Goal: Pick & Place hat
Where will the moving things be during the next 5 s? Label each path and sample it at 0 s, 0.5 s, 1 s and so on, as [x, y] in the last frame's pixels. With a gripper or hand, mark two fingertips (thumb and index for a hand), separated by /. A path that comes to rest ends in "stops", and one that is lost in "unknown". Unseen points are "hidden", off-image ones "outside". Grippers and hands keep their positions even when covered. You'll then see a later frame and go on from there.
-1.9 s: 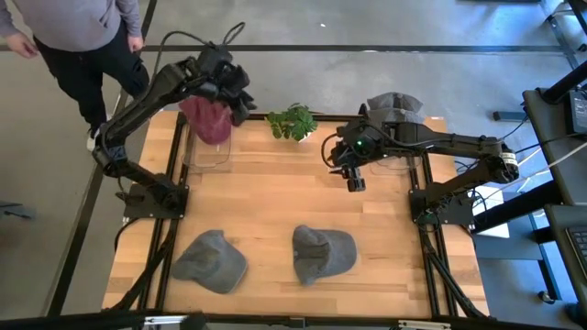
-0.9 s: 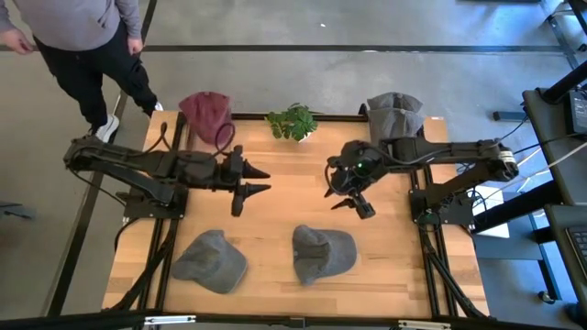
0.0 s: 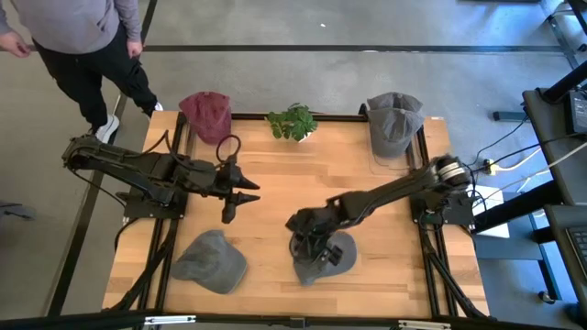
grey baseball cap: [323, 254] [322, 255] [321, 257] [323, 256] [319, 243] [343, 167] [363, 157] [383, 146] [395, 139] stops
hand on the right: [130, 58]/[136, 56] [120, 53]/[126, 51] [110, 48]/[116, 46] [32, 64]/[39, 62] outside outside outside outside outside outside outside
robot's left gripper: [260, 189]/[260, 198] [258, 194]/[258, 203] [257, 195]/[257, 203] [256, 194]/[256, 203] [256, 191]/[257, 199] [255, 174]/[258, 182] [253, 165]/[257, 173] [251, 159]/[256, 167] [251, 156]/[256, 163] stops
robot's right gripper: [304, 258]/[295, 250] [302, 256]/[294, 249] [302, 257]/[296, 252] [301, 252]/[301, 252] [302, 227]/[301, 227] [342, 154]/[342, 154] [390, 116]/[390, 116] [400, 115]/[401, 115] [405, 112]/[406, 111] [408, 111]/[408, 111] [399, 126]/[402, 125]

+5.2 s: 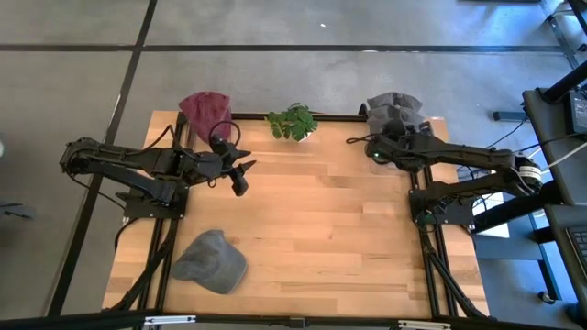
grey baseball cap: [211, 262] [211, 262] [211, 262] [211, 262] [211, 262] [211, 261] [232, 241] [262, 229] [272, 233] stops
robot's left gripper: [251, 153]/[256, 161] [240, 191]/[243, 197] [201, 226]/[208, 230] [179, 257]/[187, 260] [182, 262]/[190, 266] [193, 253]/[199, 258] [218, 223]/[221, 230] [266, 209]/[267, 216] [272, 199]/[274, 206] [260, 197]/[263, 203] [256, 195]/[260, 201]
robot's right gripper: [396, 127]/[402, 125] [367, 118]/[377, 111] [348, 115]/[356, 107] [335, 118]/[342, 110] [324, 126]/[331, 118] [324, 125]/[330, 117] [322, 128]/[328, 120] [320, 135]/[326, 126] [318, 141]/[323, 132] [313, 158]/[315, 149] [309, 162]/[311, 153]

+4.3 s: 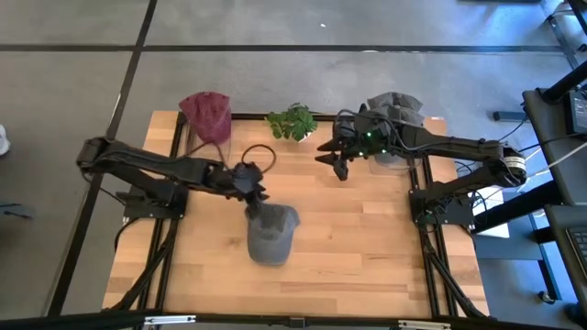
grey baseball cap: [272, 233] [272, 233] [272, 233] [272, 233] [273, 233] [273, 235] [275, 237] [283, 230] [290, 222] stops
robot's left gripper: [266, 191]/[269, 197] [256, 196]/[260, 202] [255, 198]/[260, 205] [247, 197]/[255, 202] [253, 200]/[260, 205] [256, 207]/[261, 211] [258, 211]/[258, 211] [273, 204]/[273, 204] [289, 196]/[289, 196] [289, 202]/[289, 202] [291, 202]/[291, 202]
robot's right gripper: [315, 158]/[317, 149] [310, 162]/[312, 153] [309, 162]/[311, 152] [310, 162]/[312, 153] [313, 165]/[315, 156] [313, 165]/[315, 156] [313, 165]/[315, 156] [312, 170]/[313, 161] [313, 180]/[315, 173] [303, 199]/[301, 191] [300, 210]/[298, 202]

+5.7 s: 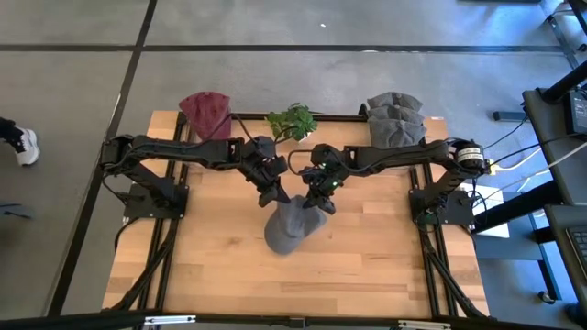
grey baseball cap: [293, 224] [304, 212] [327, 160] [355, 133] [378, 116] [386, 129] [395, 143] [396, 147] stops
robot's left gripper: [290, 202]/[290, 202] [285, 191]/[285, 194] [272, 167]/[273, 171] [270, 168]/[271, 172] [270, 166]/[271, 170] [269, 160]/[270, 164] [268, 158]/[270, 162] [268, 158]/[270, 162] [265, 150]/[267, 154] [238, 121]/[241, 126] [227, 142]/[228, 146]
robot's right gripper: [303, 207]/[302, 205] [307, 199]/[307, 197] [327, 163]/[327, 161] [365, 122]/[366, 120] [391, 108]/[392, 106] [414, 127]/[414, 125] [406, 133]/[407, 131] [397, 143]/[398, 139] [399, 135]/[402, 126] [391, 143]/[396, 135] [378, 163]/[379, 155]

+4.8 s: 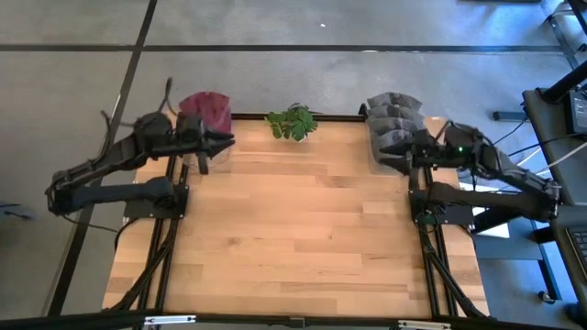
robot's left gripper: [235, 136]/[236, 140] [227, 145]/[228, 148] [229, 149]/[230, 152] [230, 152]/[231, 154] stops
robot's right gripper: [378, 159]/[379, 151] [376, 166]/[377, 158] [373, 168]/[375, 160] [369, 174]/[370, 165] stops

